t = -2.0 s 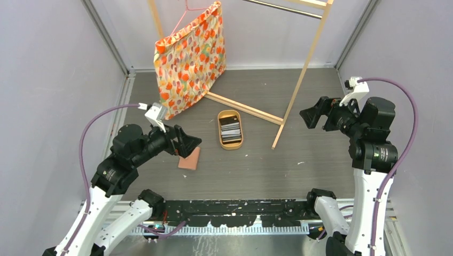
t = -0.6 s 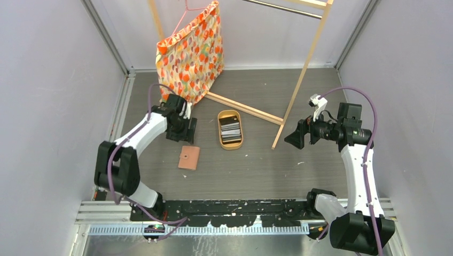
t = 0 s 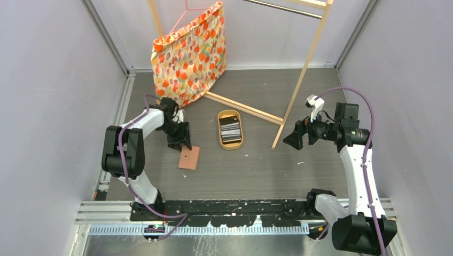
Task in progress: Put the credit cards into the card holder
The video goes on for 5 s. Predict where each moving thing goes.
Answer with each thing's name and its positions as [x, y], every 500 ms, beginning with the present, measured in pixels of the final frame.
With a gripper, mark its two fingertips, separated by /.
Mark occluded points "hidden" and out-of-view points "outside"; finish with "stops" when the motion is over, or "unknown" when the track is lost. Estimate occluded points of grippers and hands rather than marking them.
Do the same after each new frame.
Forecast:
brown leather card holder: [189, 158] [194, 160] [195, 160] [199, 159] [221, 169] [252, 174] [253, 175] [253, 175] [253, 175] hidden hidden
robot's left gripper: [183, 150]/[192, 148] [195, 155]/[196, 155] [181, 153]/[194, 150] [191, 164]/[192, 163] [213, 172]/[214, 172] [244, 177]/[245, 177] [236, 167]/[244, 171] [246, 165]/[254, 172] [249, 166]/[256, 170] [248, 169]/[255, 174] [249, 170]/[255, 173]
robot's right gripper: [284, 140]/[297, 129] [284, 140]/[296, 129] [283, 141]/[295, 130] [282, 142]/[294, 130] [278, 145]/[288, 133] [267, 167]/[268, 156] [258, 162]/[258, 162] [259, 169]/[259, 169] stops

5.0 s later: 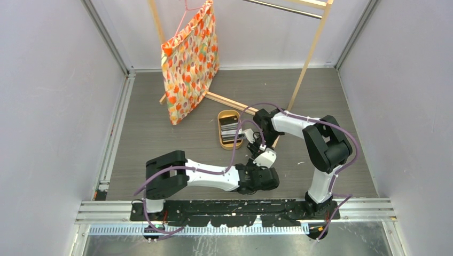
robot's left gripper: [249, 170]/[255, 173] [250, 170]/[251, 171] [242, 172]/[242, 172] [236, 172]/[236, 172] [245, 169]/[246, 169] [246, 168]/[246, 168] [241, 167]/[242, 167] [235, 166]/[236, 166] [231, 169]/[231, 169] [227, 171]/[227, 171] [223, 175]/[224, 175]
robot's right gripper: [259, 169]/[259, 169] [259, 169]/[259, 169] [259, 169]/[259, 169] [258, 166]/[258, 164] [253, 167]/[255, 162] [254, 166]/[259, 159] [257, 167]/[262, 159] [261, 166]/[266, 159] [263, 166]/[264, 165] [267, 159]/[267, 159] [265, 156]/[268, 152]

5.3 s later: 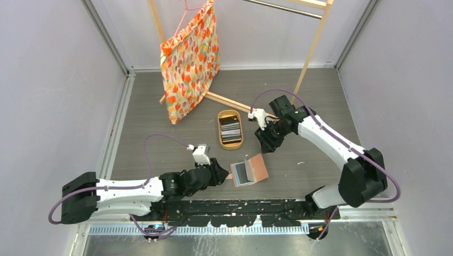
brown leather card holder: [249, 171] [250, 172] [252, 172] [254, 172] [255, 172] [256, 171] [259, 170] [262, 169] [265, 167] [267, 164] [269, 163]
robot's left gripper: [222, 172]/[228, 172] [226, 172]/[231, 173] [233, 174]/[240, 174] [238, 175]/[245, 175] [241, 173]/[248, 172] [240, 177]/[249, 175] [244, 175]/[252, 174] [255, 170]/[261, 168] [257, 169]/[261, 168] [258, 164]/[260, 164] [256, 162]/[257, 162]
robot's right gripper: [263, 152]/[266, 147] [255, 164]/[255, 163] [262, 166]/[262, 166] [264, 167]/[265, 167] [264, 167]/[265, 167] [264, 167]/[264, 167] [265, 167]/[265, 167] [262, 167]/[262, 166] [264, 159]/[264, 158] [266, 155]/[268, 154] [274, 152]/[276, 150]

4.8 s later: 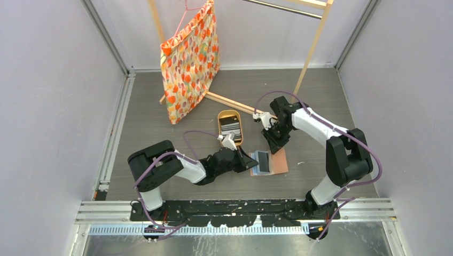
brown leather card holder: [269, 163] [269, 163] [270, 164] [270, 165] [270, 165] [269, 165] [259, 167] [248, 172] [246, 175] stops
robot's left gripper: [257, 162]/[257, 162] [256, 161]/[256, 161] [252, 165]/[257, 165] [254, 169]/[259, 169] [258, 169]/[263, 169] [261, 170]/[263, 169] [253, 171]/[254, 171] [235, 175]/[235, 176] [240, 178]/[246, 180] [249, 177]/[257, 180] [251, 180]/[259, 183]
robot's right gripper: [273, 153]/[274, 152] [277, 153]/[280, 150] [278, 161]/[278, 160] [274, 166]/[274, 166] [273, 166]/[274, 166] [269, 168]/[269, 167] [265, 167]/[266, 165] [258, 165]/[258, 165] [255, 169]/[255, 169] [255, 170]/[255, 169] [257, 165]/[257, 165]

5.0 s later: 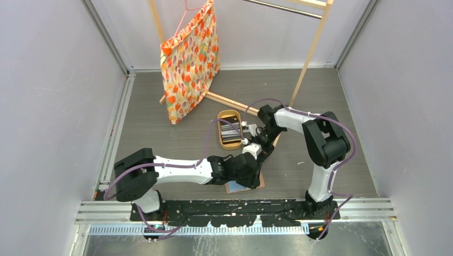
robot's left gripper: [251, 180]/[259, 183] [241, 177]/[249, 180] [237, 176]/[247, 177] [238, 176]/[247, 177] [234, 173]/[244, 175] [237, 173]/[246, 174] [235, 175]/[243, 174] [234, 173]/[243, 172] [235, 177]/[246, 174] [236, 177]/[246, 174] [239, 176]/[245, 174]
robot's right gripper: [257, 165]/[257, 165] [256, 163]/[257, 162] [253, 170]/[254, 170] [254, 164]/[254, 162] [265, 184]/[262, 179] [256, 181]/[255, 178] [252, 180]/[251, 177] [256, 174]/[254, 169] [257, 165]/[256, 161] stops

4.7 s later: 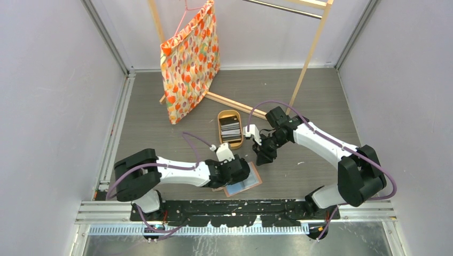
robot's left gripper: [238, 176]/[246, 174] [241, 175]/[243, 174] [238, 176]/[238, 176] [237, 176]/[237, 176] [235, 177]/[242, 175] [229, 177]/[240, 175] [214, 181]/[216, 180] [222, 170]/[226, 170] [231, 178]/[232, 178] [220, 179]/[220, 179] [214, 173]/[220, 172]
robot's right gripper: [257, 164]/[257, 160] [257, 164]/[257, 160] [254, 166]/[254, 164] [248, 173]/[248, 173] [242, 172]/[242, 172] [235, 174]/[235, 174] [235, 172]/[236, 172] [241, 165]/[241, 164] [245, 167]/[245, 166] [247, 171]/[248, 170] [251, 156]/[251, 156]

